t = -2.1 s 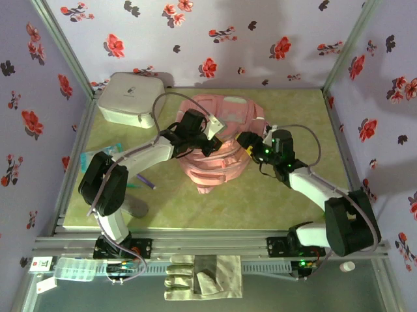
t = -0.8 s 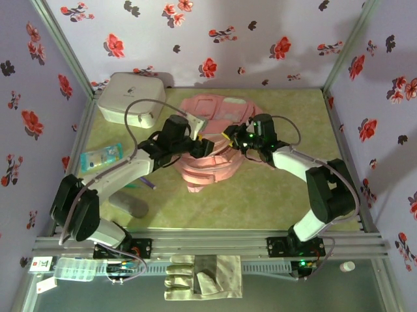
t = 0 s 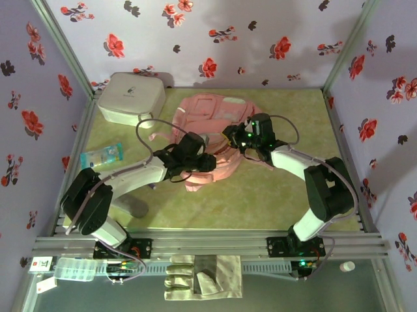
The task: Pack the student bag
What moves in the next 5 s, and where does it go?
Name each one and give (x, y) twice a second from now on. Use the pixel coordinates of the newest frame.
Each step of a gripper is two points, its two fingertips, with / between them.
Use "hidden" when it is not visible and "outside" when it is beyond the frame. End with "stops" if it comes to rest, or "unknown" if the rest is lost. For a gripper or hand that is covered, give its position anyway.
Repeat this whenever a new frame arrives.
pink backpack: (213, 138) (213, 138) (213, 137) (218, 140) (225, 141) (226, 141) (227, 141) (230, 141) (232, 141) stops
robot's left gripper: (207, 162)/(214, 162) (210, 159)/(214, 159) (209, 159)/(209, 159) (199, 164)/(199, 164) (224, 164)/(224, 164) (227, 165)/(227, 165) (215, 164)/(215, 164) (203, 157)/(203, 157) (205, 157)/(205, 157) (208, 158)/(208, 158) (201, 147)/(201, 147)
robot's right gripper: (221, 133)/(222, 136) (221, 133)/(222, 135) (222, 133)/(223, 136) (232, 138)/(233, 141) (239, 138)/(242, 148) (239, 144)/(241, 149) (242, 144)/(243, 146) (248, 140)/(249, 143) (246, 137)/(249, 147) (244, 144)/(244, 146) (244, 143)/(244, 145)

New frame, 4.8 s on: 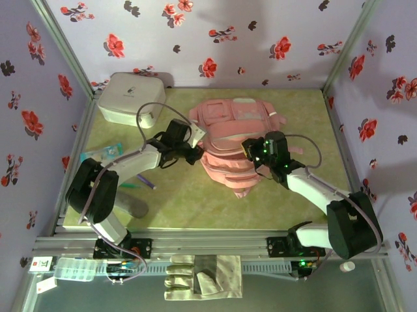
pink backpack: (235, 142) (235, 138) (229, 131) stops
gray oval glasses case: (129, 204) (129, 204) (129, 204) (129, 204) (129, 204) (130, 202) (131, 200) (129, 193) (128, 187) (166, 144) (189, 128)
robot's left gripper: (202, 151)/(202, 151) (200, 137)/(200, 137) (191, 129)/(191, 129) (167, 129)/(181, 132) (128, 158)/(151, 151) (111, 202)/(133, 188) (118, 213)/(134, 196) (125, 210)/(136, 198) (124, 191)/(131, 185) (166, 146)/(172, 141) (192, 131)/(197, 126)
robot's right gripper: (243, 144)/(244, 145) (241, 139)/(241, 141) (231, 132)/(232, 134) (230, 133)/(232, 139) (245, 137)/(254, 152) (249, 136)/(266, 150) (247, 139)/(264, 153) (247, 139)/(263, 153) (246, 138)/(262, 152) (227, 135)/(241, 146) (202, 142)/(216, 145)

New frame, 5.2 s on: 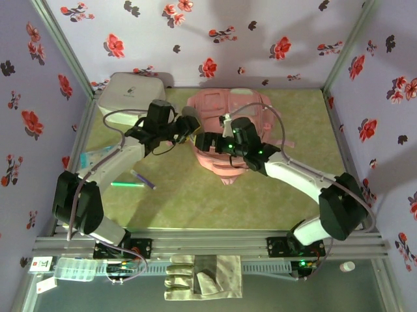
gray oval glasses case: (194, 126) (195, 129) (198, 134) (205, 138) (225, 135) (245, 133) (260, 135) (272, 139) (272, 141) (268, 145) (244, 149)
robot's left gripper: (195, 131)/(200, 126) (196, 133)/(201, 127) (192, 133)/(199, 123) (190, 132)/(194, 127) (190, 134)/(195, 127) (182, 131)/(201, 125) (212, 132)/(225, 145) (220, 140)/(225, 151) (223, 141)/(223, 142) (223, 125)/(224, 125) (227, 120)/(227, 120)
robot's right gripper: (196, 140)/(211, 141) (193, 141)/(206, 141) (198, 147)/(208, 145) (198, 150)/(212, 147) (197, 143)/(209, 142) (227, 141)/(240, 142) (266, 145)/(279, 150) (267, 146)/(279, 152) (266, 147)/(278, 153) (262, 150)/(275, 155) (240, 155)/(251, 158)

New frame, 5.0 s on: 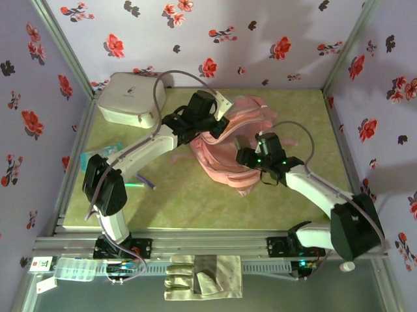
pink backpack: (231, 139) (230, 139) (229, 138) (229, 138) (229, 138) (228, 139) (227, 139) (224, 136) (219, 130) stops
gray oval glasses case: (244, 149) (232, 134) (229, 133) hidden hidden hidden hidden hidden hidden hidden hidden
robot's left gripper: (227, 120)/(227, 120) (224, 109)/(224, 109) (221, 106)/(222, 107) (221, 107)/(222, 107) (221, 108)/(222, 108) (224, 122)/(229, 124) (201, 136)/(215, 138) (185, 147)/(197, 146) (180, 145)/(188, 147) (186, 142)/(191, 145) (192, 143)/(193, 143)
robot's right gripper: (240, 155)/(252, 158) (227, 129)/(237, 136) (225, 124)/(233, 132) (224, 130)/(228, 134) (223, 127)/(228, 133) (262, 144)/(270, 153) (269, 139)/(282, 150) (246, 141)/(256, 147) (244, 129)/(254, 134) (246, 131)/(257, 137) (246, 133)/(255, 140)

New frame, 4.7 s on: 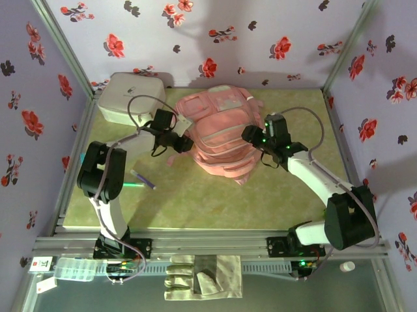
robot's left gripper: (188, 141)/(192, 144) (193, 143)/(193, 143) (191, 147)/(191, 147) (203, 158)/(203, 159) (195, 152)/(203, 156) (189, 148)/(196, 144) (196, 146)/(200, 142) (200, 143)/(201, 142) stops
robot's right gripper: (246, 133)/(256, 139) (244, 136)/(254, 142) (229, 146)/(239, 152) (228, 146)/(234, 151) (232, 143)/(242, 150) (235, 144)/(247, 151) (235, 147)/(246, 153) (227, 154)/(239, 157) (208, 163)/(217, 164) (207, 161)/(214, 162) (212, 161)/(214, 162)

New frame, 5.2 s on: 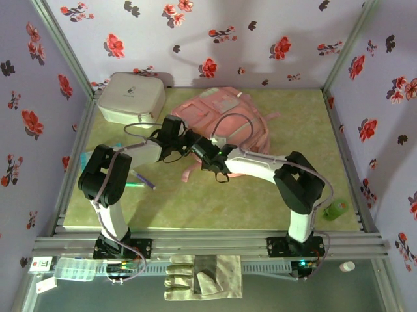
pink backpack: (222, 132) (225, 131) (224, 131) (223, 130) (220, 130) (211, 129) (209, 129) (211, 130) (213, 131) (219, 133) (219, 133)
robot's left gripper: (202, 143)/(203, 141) (203, 142)/(205, 141) (202, 143)/(203, 142) (202, 143)/(203, 142) (192, 142)/(199, 138) (177, 149)/(186, 142) (184, 146)/(188, 141) (187, 145)/(187, 144) (187, 144)/(188, 144) (182, 139)/(187, 136) (174, 148)/(180, 142)
robot's right gripper: (215, 161)/(216, 161) (231, 162)/(231, 162) (228, 163)/(232, 163) (233, 163)/(234, 163) (232, 160)/(233, 160) (201, 157)/(202, 157) (198, 157)/(199, 157) (203, 158)/(203, 158) (233, 151)/(233, 151) (229, 161)/(229, 161) (212, 160)/(213, 160)

